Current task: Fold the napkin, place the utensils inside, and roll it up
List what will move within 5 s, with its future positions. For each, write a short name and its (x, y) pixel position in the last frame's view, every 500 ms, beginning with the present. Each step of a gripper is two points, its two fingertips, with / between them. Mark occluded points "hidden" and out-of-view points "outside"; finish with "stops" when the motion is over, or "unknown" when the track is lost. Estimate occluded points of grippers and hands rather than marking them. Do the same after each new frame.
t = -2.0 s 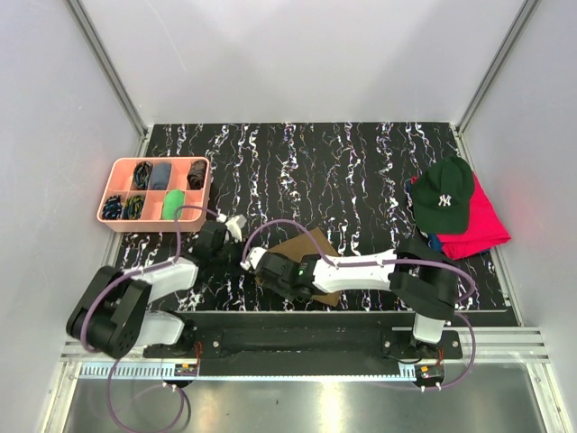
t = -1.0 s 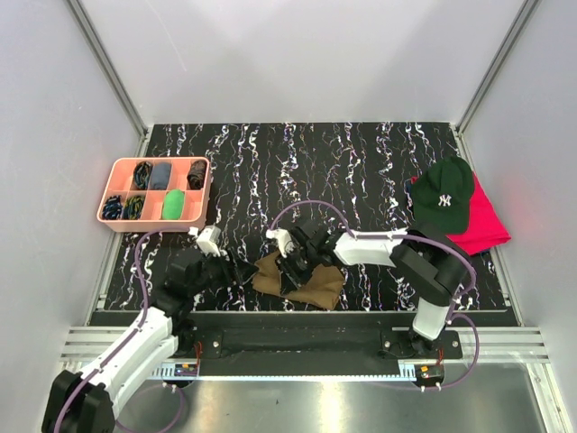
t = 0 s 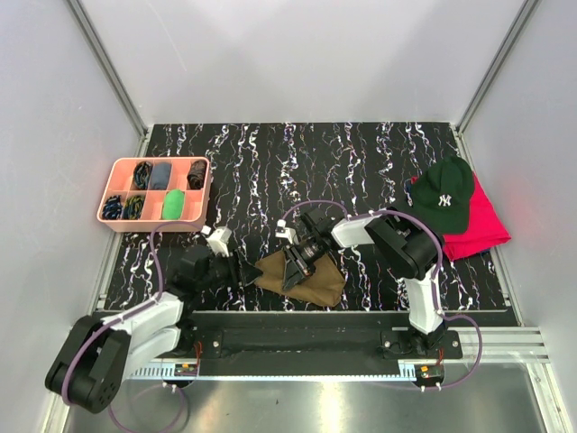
brown cloth napkin: (302, 280) (302, 280) (303, 279) (305, 276) (305, 277) (305, 278) (306, 279) (308, 279) (309, 279) (311, 277) (314, 270)
robot's left gripper: (253, 271)/(262, 272) (258, 271)/(262, 271) (261, 269)/(261, 269) (263, 267)/(263, 267) (265, 267)/(265, 267) (259, 261)/(265, 260) (253, 261)/(261, 261) (260, 259)/(268, 259) (266, 262)/(270, 263) (271, 259)/(272, 259) (274, 257)/(275, 257)
robot's right gripper: (285, 292)/(287, 291) (285, 292)/(287, 291) (285, 284)/(293, 280) (280, 289)/(292, 272) (287, 293)/(297, 279) (288, 290)/(293, 283) (289, 288)/(293, 284) (290, 287)/(293, 285) (291, 286)/(293, 285) (289, 283)/(297, 280) (296, 269)/(309, 261)

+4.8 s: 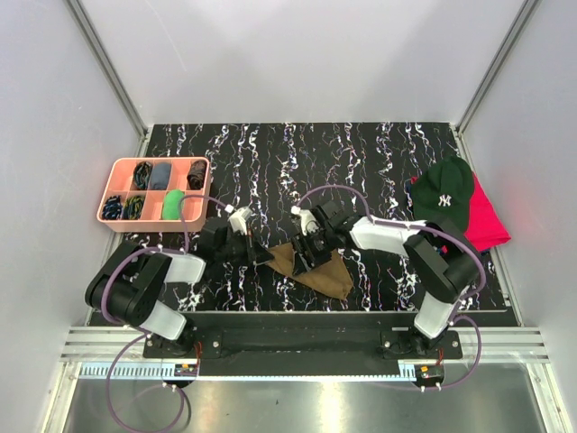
brown cloth napkin: (314, 270) (314, 271) (310, 275) (305, 280) (300, 280) (299, 283) (301, 279) (301, 279) (301, 279) (297, 282) (293, 283)
robot's left gripper: (273, 257)/(274, 257) (275, 256)/(275, 256) (275, 256)/(277, 256) (265, 252)/(275, 252) (258, 261)/(268, 261) (265, 261)/(269, 260) (267, 260)/(271, 260) (267, 260)/(271, 260) (268, 260)/(272, 260) (264, 258)/(275, 258) (251, 251)/(265, 250)
robot's right gripper: (294, 275)/(305, 270) (291, 274)/(305, 260) (298, 280)/(305, 271) (290, 283)/(294, 279) (284, 286)/(287, 284) (279, 290)/(287, 283) (284, 284)/(296, 276) (286, 283)/(300, 268) (290, 290)/(303, 272) (292, 287)/(298, 279) (286, 286)/(291, 281)

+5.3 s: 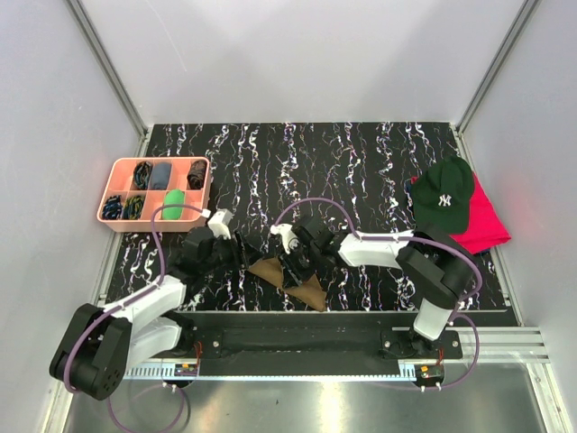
robot's left gripper: (251, 254)/(263, 254) (256, 258)/(263, 258) (258, 260)/(264, 260) (261, 259)/(266, 259) (263, 258)/(268, 258) (263, 258)/(268, 258) (258, 257)/(269, 256) (241, 253)/(258, 251) (242, 261)/(254, 259) (251, 265)/(255, 264) (254, 264)/(258, 264)
robot's right gripper: (285, 288)/(289, 283) (284, 289)/(288, 286) (283, 290)/(289, 285) (287, 280)/(300, 271) (280, 288)/(293, 270) (283, 291)/(295, 274) (284, 285)/(290, 278) (277, 289)/(281, 284) (278, 293)/(282, 289) (280, 293)/(283, 289) (280, 290)/(290, 282)

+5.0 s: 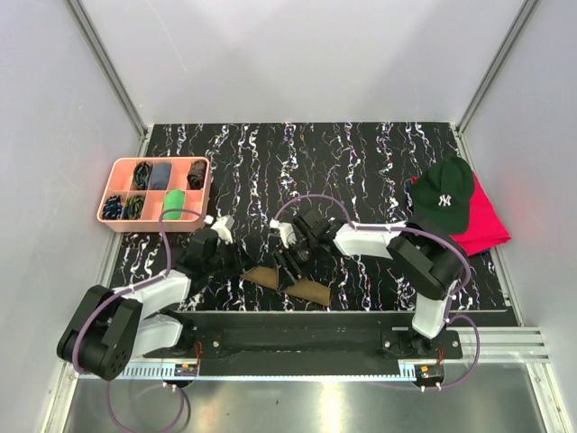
robot's left gripper: (254, 264)/(257, 264) (256, 264)/(259, 264) (257, 263)/(261, 263) (257, 263)/(262, 262) (246, 257)/(261, 255) (243, 263)/(254, 261) (252, 265)/(259, 264) (257, 267)/(259, 267) (260, 264)/(262, 263) (262, 260)/(264, 260) (257, 259)/(267, 257)
robot's right gripper: (280, 291)/(289, 283) (281, 284)/(294, 269) (281, 290)/(293, 270) (279, 288)/(285, 279) (276, 289)/(279, 284) (278, 292)/(281, 289) (280, 292)/(283, 290) (281, 290)/(286, 287) (284, 274)/(298, 260) (288, 292)/(300, 272) (288, 287)/(293, 279)

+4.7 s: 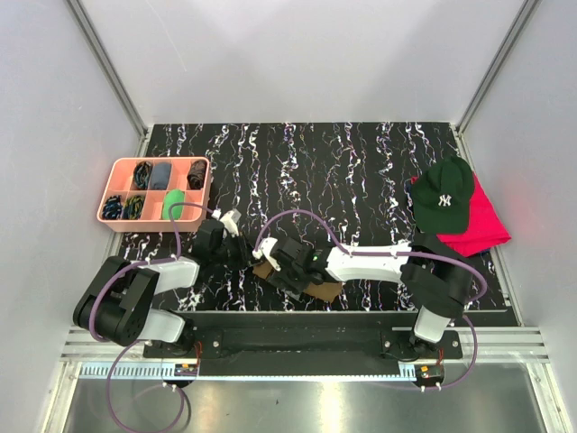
brown cloth napkin: (297, 281) (295, 281) (294, 281) (295, 281) (297, 274) (300, 269) (301, 270) (300, 272) (297, 275) (295, 279) (295, 281)
robot's left gripper: (263, 260)/(264, 260) (253, 257)/(266, 255) (248, 262)/(259, 261) (255, 262)/(261, 261) (261, 260)/(261, 259) (265, 256)/(265, 256) (267, 254)/(268, 254) (266, 254)/(269, 253) (254, 255)/(266, 254) (254, 258)/(263, 257) (259, 259)/(265, 259)
robot's right gripper: (289, 292)/(300, 273) (288, 286)/(293, 279) (286, 287)/(290, 283) (287, 286)/(290, 285) (284, 283)/(292, 279) (291, 262)/(307, 248) (287, 282)/(300, 259) (289, 277)/(297, 264) (283, 280)/(288, 274) (284, 285)/(287, 281) (285, 283)/(289, 281)

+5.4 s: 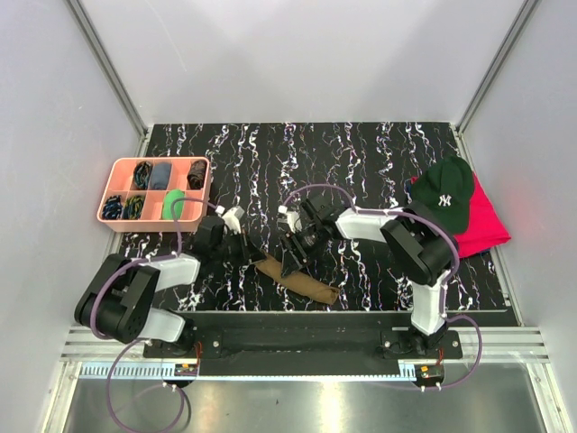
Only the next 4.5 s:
brown cloth napkin: (296, 281) (297, 281) (298, 281) (298, 281) (297, 280) (297, 273) (318, 248) (333, 230) (336, 226) (336, 226)
robot's left gripper: (266, 257)/(266, 257) (268, 255)/(268, 255) (270, 254)/(270, 254) (272, 252)/(272, 252) (272, 252)/(272, 252) (266, 244)/(278, 241) (229, 213)/(251, 205) (218, 213)/(242, 211) (216, 219)/(239, 219) (208, 209)/(233, 214)
robot's right gripper: (283, 277)/(293, 272) (285, 274)/(302, 255) (289, 284)/(305, 263) (288, 287)/(304, 265) (291, 285)/(306, 265) (291, 277)/(300, 268) (308, 251)/(319, 248) (329, 225)/(341, 226) (325, 222)/(351, 223) (348, 211)/(376, 209)

